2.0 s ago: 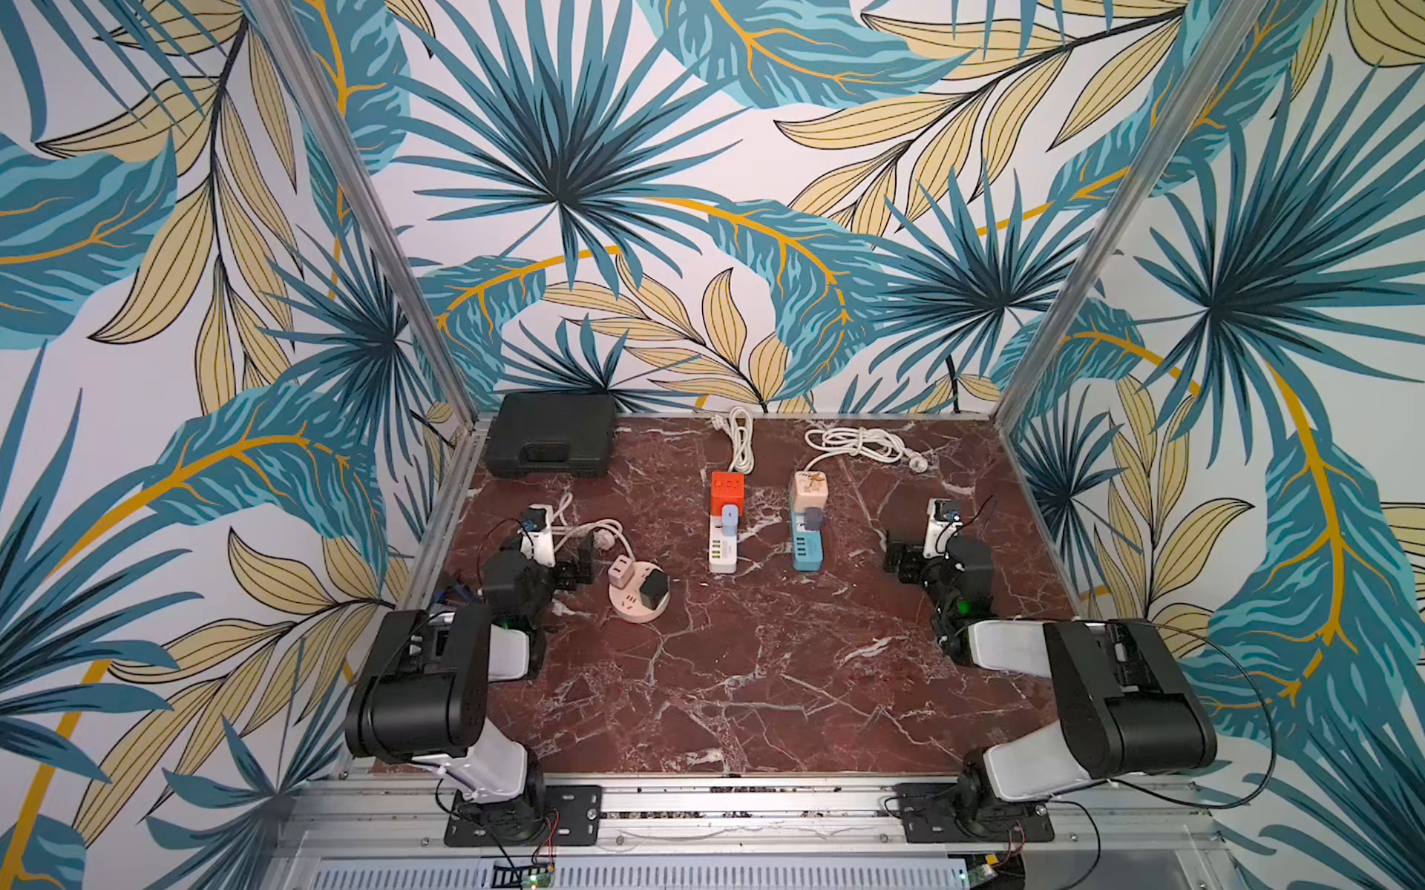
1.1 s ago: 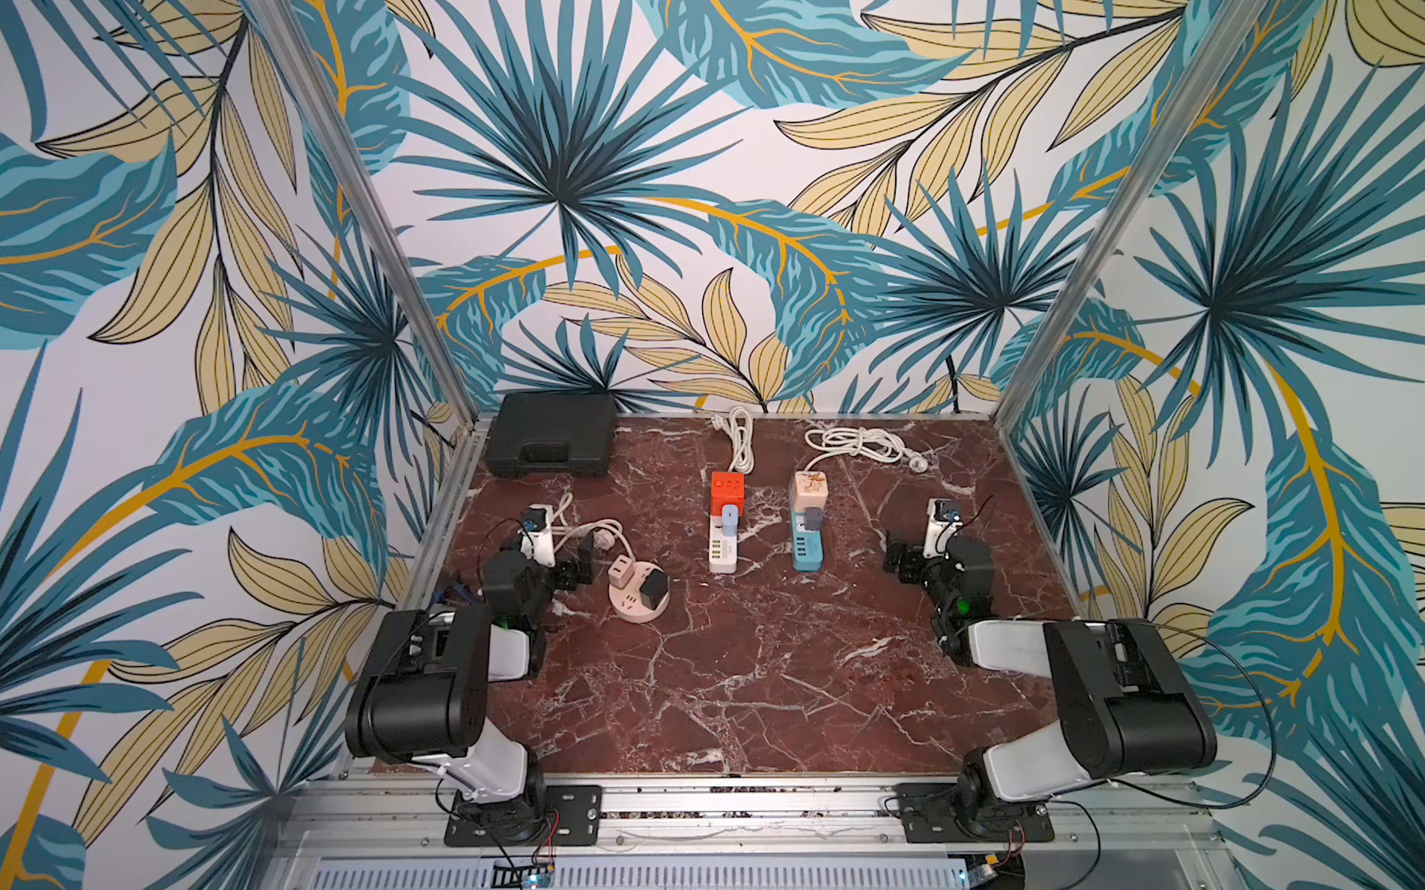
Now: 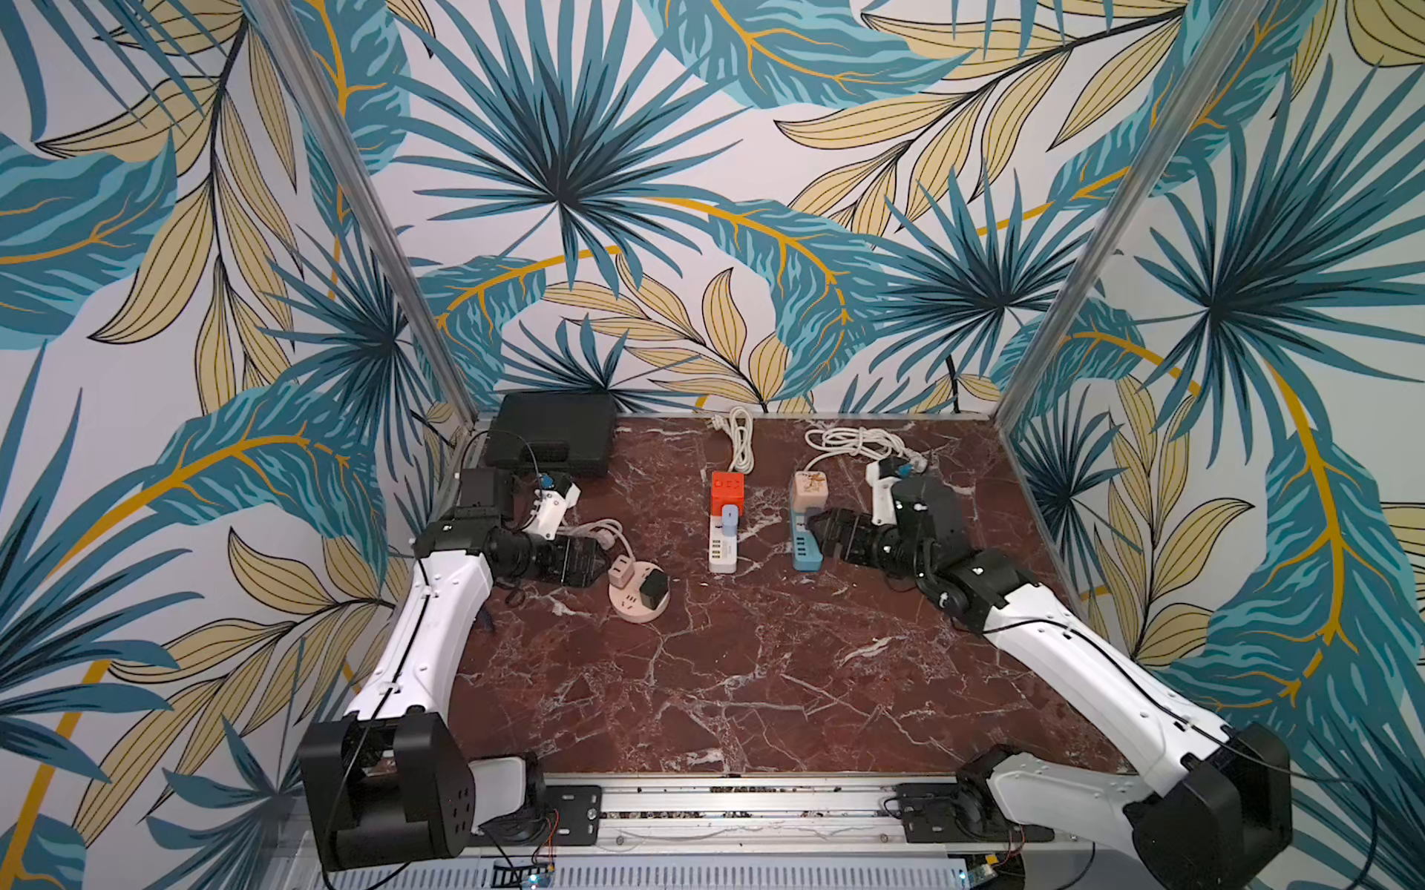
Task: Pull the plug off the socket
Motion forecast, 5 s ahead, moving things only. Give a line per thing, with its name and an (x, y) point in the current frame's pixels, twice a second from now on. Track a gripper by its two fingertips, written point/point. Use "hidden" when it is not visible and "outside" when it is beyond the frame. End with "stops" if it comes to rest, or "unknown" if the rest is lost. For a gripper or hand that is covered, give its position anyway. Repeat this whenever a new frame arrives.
round pink power socket: (637, 592) (637, 592) (637, 592) (637, 592) (637, 592) (641, 594) (635, 619) (628, 625) stops
black plug adapter: (652, 587) (652, 587) (652, 587) (652, 587) (652, 587) (655, 594) (648, 621) (641, 627) stops
small pink plug adapter: (621, 572) (621, 572) (621, 572) (621, 572) (621, 572) (626, 574) (619, 601) (612, 607) stops
robot's left gripper: (561, 555)/(609, 563) (554, 561)/(604, 568) (545, 572)/(588, 571) (554, 571)/(590, 572) (554, 571)/(590, 572) (557, 575)/(585, 575) (593, 593)/(593, 593) (605, 597)/(605, 597) (617, 600)/(618, 600) (615, 601)/(616, 600) (605, 596)/(606, 595)
robot's right gripper: (810, 522)/(855, 531) (667, 582)/(706, 559) (647, 592)/(679, 562) (637, 593)/(666, 561) (638, 601)/(663, 570) (644, 605)/(660, 582) (638, 631)/(655, 605) (630, 635)/(648, 610) stops

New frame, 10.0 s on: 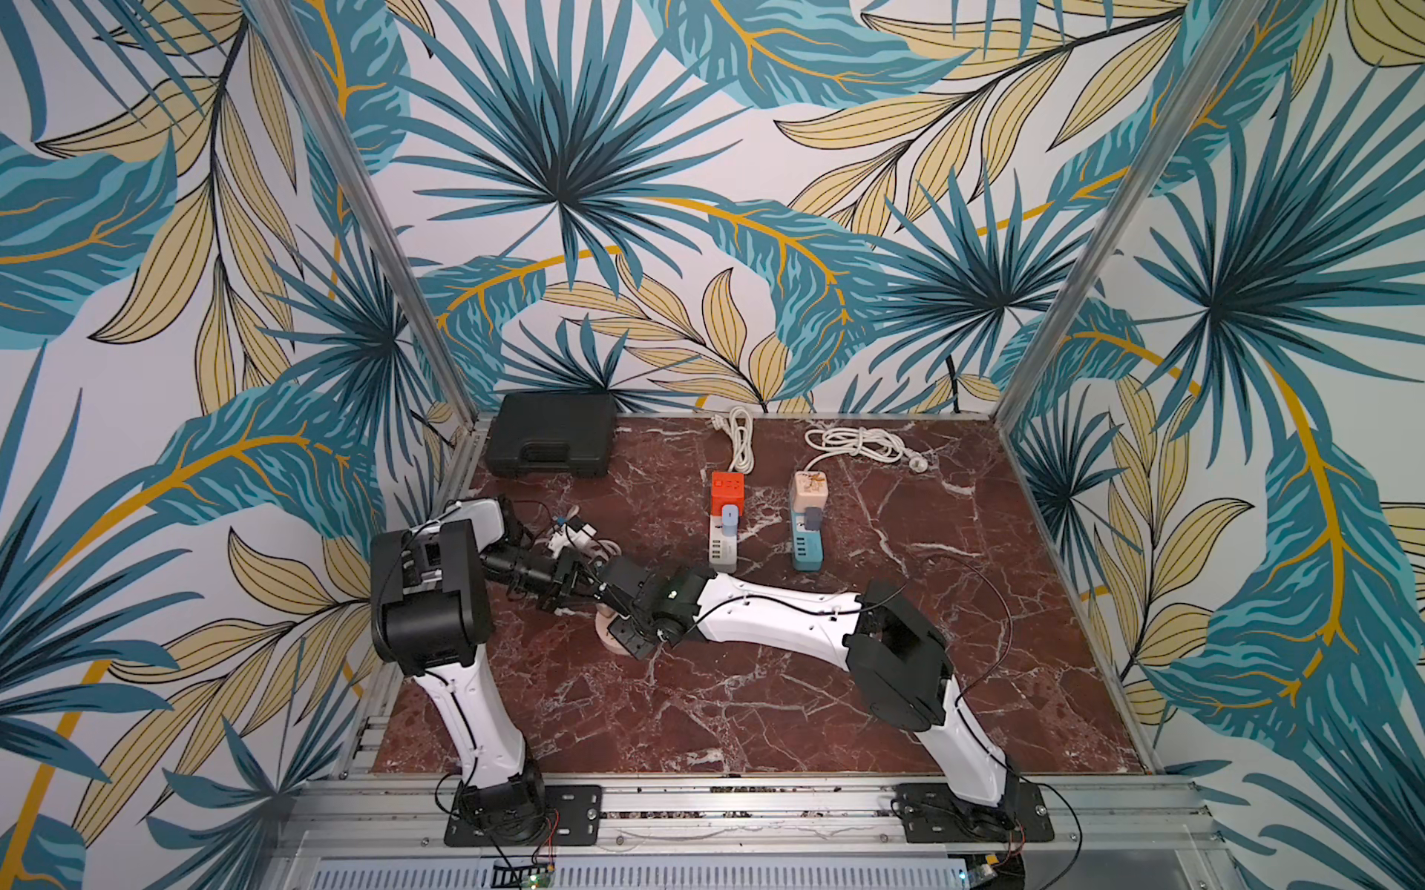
black plug adapter: (632, 630) (637, 625) (634, 630) (644, 603) (774, 542) (891, 526) (897, 534) (911, 532) (906, 522) (901, 513) (896, 505)
robot's right gripper: (625, 631)/(646, 608) (626, 629)/(648, 608) (626, 631)/(647, 607) (623, 609)/(646, 587) (759, 512)/(790, 504) (889, 536)/(920, 537) (887, 534)/(916, 534) (889, 524)/(929, 528) (886, 531)/(927, 536) (890, 529)/(916, 534) (882, 501)/(911, 506)

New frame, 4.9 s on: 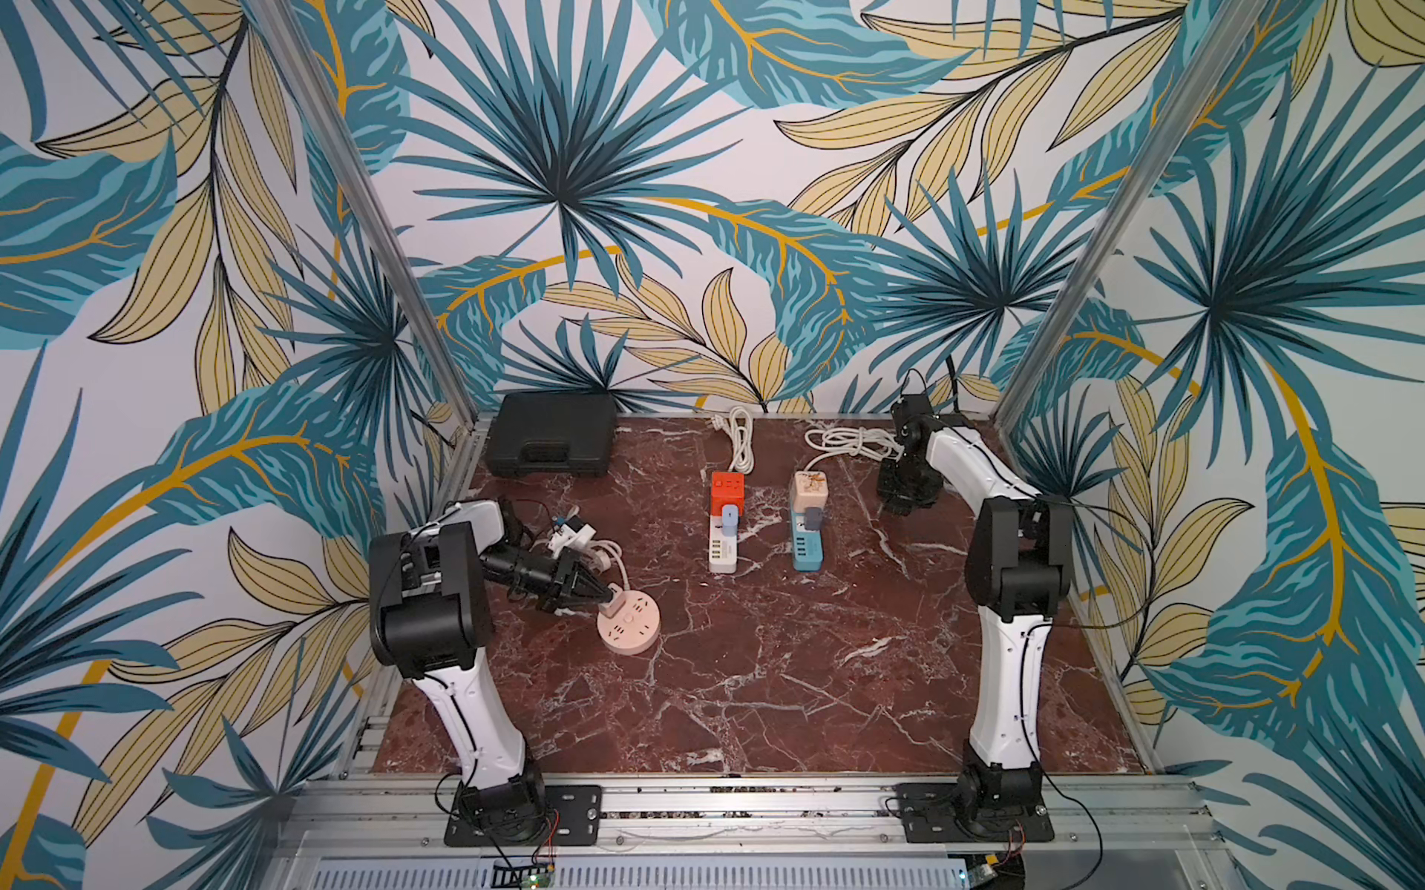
robot's left gripper: (610, 598)/(610, 597) (610, 598)/(610, 597) (603, 591)/(604, 590) (558, 572)/(573, 570) (513, 576)/(531, 568) (514, 574)/(532, 567) (515, 575)/(532, 567) (528, 591)/(542, 583) (564, 604)/(564, 603) (588, 604)/(588, 604) (595, 607)/(595, 606)
robot's right gripper: (885, 500)/(911, 505) (874, 511)/(911, 517) (824, 489)/(864, 491) (667, 546)/(703, 525) (609, 578)/(643, 549) (601, 611)/(632, 575) (600, 612)/(627, 578) (599, 591)/(617, 574) (595, 571)/(617, 558) stops

